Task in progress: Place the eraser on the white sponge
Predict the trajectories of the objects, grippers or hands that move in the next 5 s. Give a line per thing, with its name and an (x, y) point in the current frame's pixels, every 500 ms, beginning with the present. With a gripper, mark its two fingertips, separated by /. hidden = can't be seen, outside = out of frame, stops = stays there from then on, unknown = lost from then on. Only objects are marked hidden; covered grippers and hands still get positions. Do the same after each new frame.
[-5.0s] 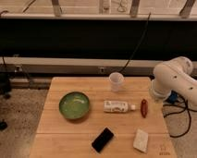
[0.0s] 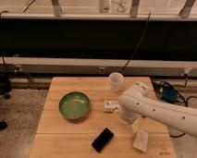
robot gripper: (114, 112)/(135, 134) (112, 115)/(133, 135) (110, 118)/(132, 135) (107, 120)/(130, 136) (105, 123)/(129, 136) (103, 126)/(127, 137) (102, 127)/(126, 137) (101, 129)/(125, 137) (99, 132)/(123, 139) (98, 134)/(119, 141) (96, 137)/(115, 143)

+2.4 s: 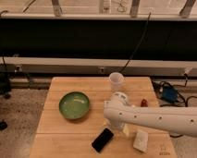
black rectangular eraser: (103, 140) (103, 140) (103, 140) (103, 140) (103, 140) (103, 140) (104, 140) (105, 139) (106, 139) (108, 138) (108, 138)
robot gripper: (103, 125)/(127, 137) (102, 127)/(127, 137) (101, 128)/(126, 137) (99, 131)/(124, 139) (98, 134)/(120, 141) (97, 137)/(115, 143) (98, 136)/(115, 142) (100, 136)/(115, 140) (101, 135)/(115, 139) (103, 134)/(115, 137) (102, 133)/(117, 138)

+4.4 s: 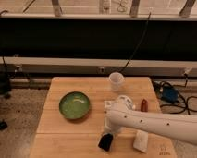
black rectangular eraser: (107, 138) (108, 138) (108, 137) (109, 136) (109, 136) (110, 136) (110, 136) (110, 135) (111, 132) (118, 125) (130, 125)
robot gripper: (103, 134)/(115, 137) (102, 133)/(117, 138) (101, 132)/(119, 138) (100, 131)/(121, 138) (99, 130)/(123, 139) (98, 131)/(123, 139) (98, 133)/(121, 140) (101, 133)/(118, 138) (105, 130)/(118, 134) (111, 122)/(124, 127) (123, 121)/(137, 128)

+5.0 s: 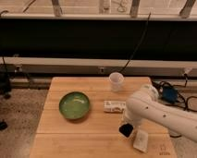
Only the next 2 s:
black rectangular eraser: (130, 125) (142, 132) (144, 136) (144, 138) (144, 140)
robot gripper: (123, 121)/(137, 128) (135, 129)/(148, 136) (136, 129)/(152, 139) (133, 128)/(154, 140) (132, 127)/(156, 142)

